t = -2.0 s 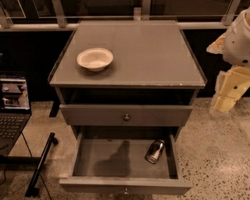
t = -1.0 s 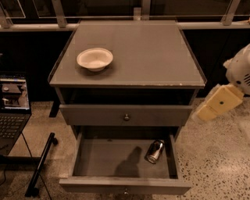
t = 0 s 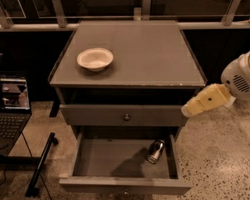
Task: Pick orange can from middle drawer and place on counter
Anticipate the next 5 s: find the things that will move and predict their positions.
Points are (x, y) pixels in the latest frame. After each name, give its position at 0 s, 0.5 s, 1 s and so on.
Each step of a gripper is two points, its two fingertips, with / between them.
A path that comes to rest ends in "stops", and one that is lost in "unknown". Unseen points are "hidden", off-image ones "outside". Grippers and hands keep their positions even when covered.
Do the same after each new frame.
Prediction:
yellow robot gripper: (183, 112)/(227, 105) (169, 110)/(196, 110) (159, 106)/(179, 111) (160, 104)/(179, 109) (158, 110)/(177, 115) (154, 117)/(171, 121) (152, 120)/(168, 125) (150, 124)/(165, 132) (147, 130)/(161, 139) (146, 131)/(160, 140) (143, 133)/(158, 143)

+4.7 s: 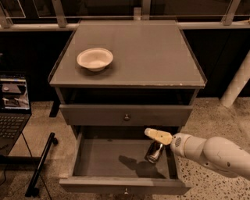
yellow robot gripper: (146, 132)/(160, 141) (142, 134)/(156, 144) (139, 136)/(153, 147) (138, 137)/(154, 148) (138, 136)/(154, 149) (139, 136)/(155, 151) (140, 138)/(157, 153) (140, 139)/(158, 154) (142, 140)/(160, 155) (143, 140)/(161, 155) (142, 142)/(161, 156)

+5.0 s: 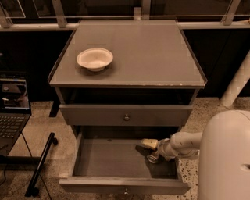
orange can: (155, 152) (155, 152) (155, 151) (154, 151) (155, 151) (157, 154) (162, 160) (166, 164) (165, 161) (162, 155) (160, 148)
yellow robot gripper: (142, 142)/(161, 156) (144, 144)/(160, 156) (146, 147)/(159, 155) (148, 149)/(158, 154) (148, 149)/(158, 154) (149, 153)/(158, 157) (154, 159)/(161, 162) (160, 163)/(164, 166) (157, 160)/(162, 163) (154, 157)/(158, 159) (151, 151)/(156, 153)

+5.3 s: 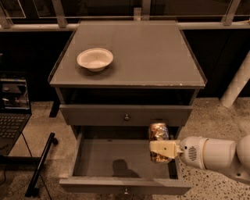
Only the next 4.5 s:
orange can: (159, 143) (158, 125) (157, 98) (146, 75) (138, 61) (136, 56) (138, 53) (137, 53) (135, 53) (133, 58)
yellow robot gripper: (150, 146)/(155, 149) (149, 129)/(154, 132) (146, 102)/(152, 105) (137, 78)/(141, 81) (129, 64)/(133, 67) (127, 58)/(131, 61) (129, 55)/(133, 58) (127, 55)/(132, 58) (125, 55)/(133, 59) (119, 54)/(136, 58)

